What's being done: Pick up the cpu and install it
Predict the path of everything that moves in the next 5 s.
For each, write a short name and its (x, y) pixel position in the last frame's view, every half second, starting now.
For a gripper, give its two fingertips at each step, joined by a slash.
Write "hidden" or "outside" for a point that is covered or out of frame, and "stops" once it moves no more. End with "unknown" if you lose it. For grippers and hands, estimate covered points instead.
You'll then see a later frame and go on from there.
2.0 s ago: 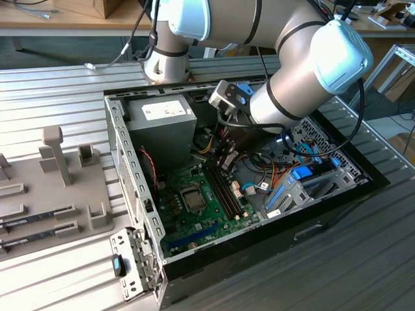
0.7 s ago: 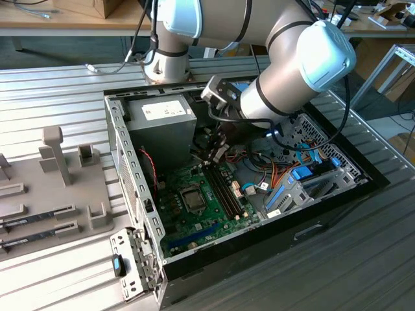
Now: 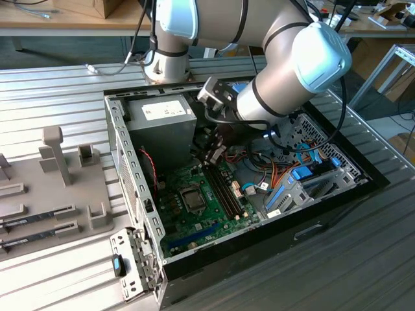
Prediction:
gripper: (199, 157)/(199, 157) (198, 156)/(198, 156) (197, 156)/(197, 157) (194, 159)/(194, 159) (195, 161)/(195, 161) (195, 161)/(195, 161) (196, 160)/(196, 160) (196, 160)/(196, 160) (197, 162)/(197, 162) (198, 164)/(198, 164) (201, 171)/(201, 171)

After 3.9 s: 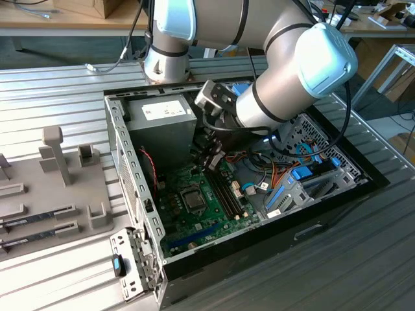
gripper: (197, 162)/(197, 162) (198, 164)/(198, 164) (200, 169)/(200, 169) (203, 174)/(203, 174) (205, 175)/(205, 175) (206, 177)/(206, 177) (206, 178)/(206, 178) (206, 180)/(206, 180) (206, 181)/(206, 181) (208, 182)/(208, 182) (210, 183)/(210, 183)

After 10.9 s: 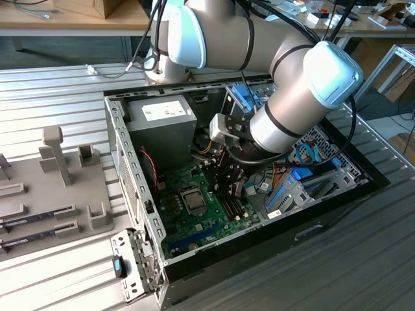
gripper: (213, 192)/(213, 192) (212, 186)/(212, 186) (213, 180)/(213, 180) (214, 176)/(214, 177) (213, 176)/(213, 176) (205, 177)/(205, 177) (204, 179)/(204, 179) (206, 182)/(206, 182) (207, 183)/(207, 184) stops

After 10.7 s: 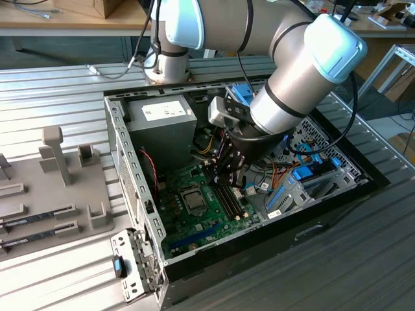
gripper: (213, 184)/(213, 184) (213, 185)/(213, 186) (213, 187)/(213, 187) (213, 188)/(213, 188) (213, 190)/(214, 190) (213, 191)/(213, 191) (213, 192)/(213, 192) (213, 193)/(213, 194) (213, 194)/(213, 195) stops

